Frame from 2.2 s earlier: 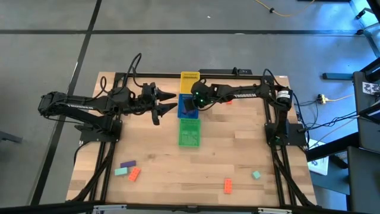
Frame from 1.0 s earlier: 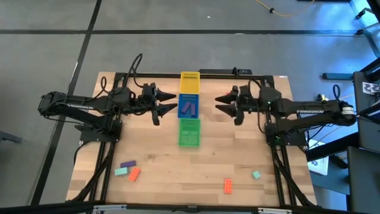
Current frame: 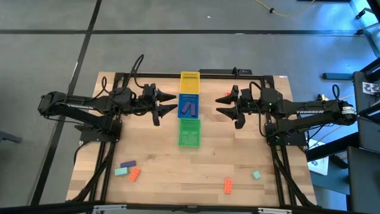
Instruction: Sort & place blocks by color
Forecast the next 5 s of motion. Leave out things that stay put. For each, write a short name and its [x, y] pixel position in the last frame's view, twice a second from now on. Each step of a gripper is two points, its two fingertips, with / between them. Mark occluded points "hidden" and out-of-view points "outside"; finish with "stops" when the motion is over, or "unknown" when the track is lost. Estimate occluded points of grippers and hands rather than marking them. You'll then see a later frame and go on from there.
purple rectangular block: [128, 164] [128, 164] hidden hidden hidden hidden hidden hidden [162, 122] [176, 104] [178, 106]
robot's left gripper: [176, 97]/[178, 105] [177, 115]/[176, 121] [146, 150]/[148, 157] [136, 160]/[136, 169] [132, 160]/[132, 168] [131, 159]/[131, 167] [131, 159]/[131, 165] [138, 153]/[139, 157] [170, 111]/[171, 115] [178, 101]/[179, 105] [179, 101]/[179, 105]

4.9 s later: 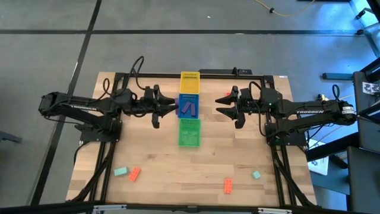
purple rectangular block: [177, 106] [183, 106] [188, 106] hidden hidden [189, 109] stops
robot's left gripper: [179, 102]/[179, 105] [188, 93]/[189, 96] [192, 98]/[194, 100] [190, 107]/[193, 109] [189, 106]/[193, 109] [188, 102]/[193, 105] [188, 81]/[191, 88] [184, 100]/[185, 107] stops
robot's right gripper: [217, 109]/[216, 101] [216, 109]/[216, 101] [216, 109]/[216, 101] [216, 109]/[216, 101] [216, 109]/[216, 101] [216, 109]/[216, 101] [216, 109]/[216, 101] [216, 109]/[216, 101] [216, 109]/[216, 101] [223, 90]/[228, 89] [239, 91]/[246, 92]

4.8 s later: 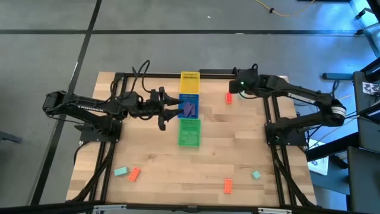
teal cube: hidden hidden hidden hidden hidden hidden hidden hidden [223, 95] [222, 96] [208, 105]
robot's left gripper: [184, 102]/[184, 109] [183, 99]/[184, 106] [183, 99]/[184, 106] [183, 98]/[184, 106] [183, 98]/[184, 105] [183, 98]/[184, 105] [183, 98]/[184, 105] [183, 98]/[184, 105] [182, 97]/[184, 104] [182, 96]/[184, 103] [178, 93]/[179, 100]
robot's right gripper: [238, 85]/[245, 85] [243, 96]/[250, 99] [239, 93]/[245, 96] [239, 93]/[245, 96] [239, 94]/[245, 98] [240, 94]/[245, 97] [239, 96]/[244, 96] [233, 87]/[237, 86] [221, 98]/[223, 94] [221, 98]/[223, 94] [208, 106]/[210, 102]

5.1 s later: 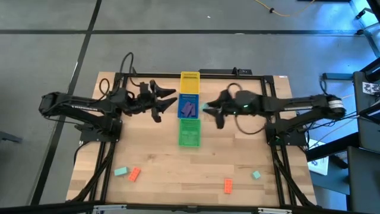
teal cube: [204, 107] [195, 122] [192, 131] [192, 132] [192, 136] stops
robot's left gripper: [176, 90]/[177, 98] [175, 90]/[177, 97] [175, 90]/[177, 97] [175, 90]/[177, 97] [175, 90]/[177, 97] [177, 94]/[177, 101] [178, 102]/[178, 109] [178, 102]/[178, 109] [161, 147]/[161, 153] [132, 168]/[132, 176] [123, 168]/[124, 175]
robot's right gripper: [203, 110]/[204, 106] [189, 128]/[191, 124] [191, 133]/[192, 128] [190, 133]/[192, 127] [191, 133]/[194, 123] [210, 130]/[212, 120] [211, 122]/[210, 111] stops

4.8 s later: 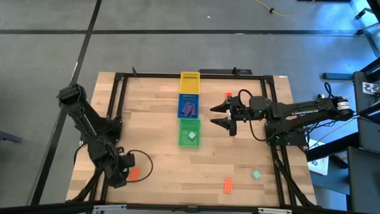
teal rectangular block: hidden hidden hidden hidden hidden [125, 159] [155, 130] [181, 107] [188, 111] [194, 115] hidden
robot's left gripper: [126, 168]/[127, 175] [123, 167]/[123, 174] [123, 167]/[124, 174] [124, 167]/[125, 175] [123, 169]/[123, 174] [127, 157]/[128, 162] [160, 112]/[162, 116] [187, 103]/[187, 107] [189, 105]/[190, 110] [195, 111]/[196, 116] [194, 123]/[196, 127]
robot's right gripper: [211, 121]/[210, 110] [211, 121]/[210, 110] [211, 121]/[210, 110] [211, 121]/[210, 110] [211, 121]/[210, 110] [211, 121]/[210, 110] [210, 118]/[211, 107] [210, 118]/[211, 107] [210, 118]/[211, 107] [214, 112]/[214, 101] [215, 110]/[215, 100]

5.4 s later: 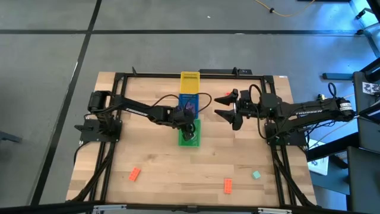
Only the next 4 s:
robot's left gripper: [190, 123]/[192, 127] [188, 120]/[192, 126] [185, 98]/[188, 106] [173, 106]/[173, 114] stops
robot's right gripper: [215, 111]/[215, 100] [215, 111]/[215, 100] [215, 111]/[215, 100] [215, 111]/[215, 100] [215, 111]/[215, 100] [215, 109]/[215, 98] [215, 98]/[220, 92] [225, 95]/[236, 93] [226, 95]/[236, 94]

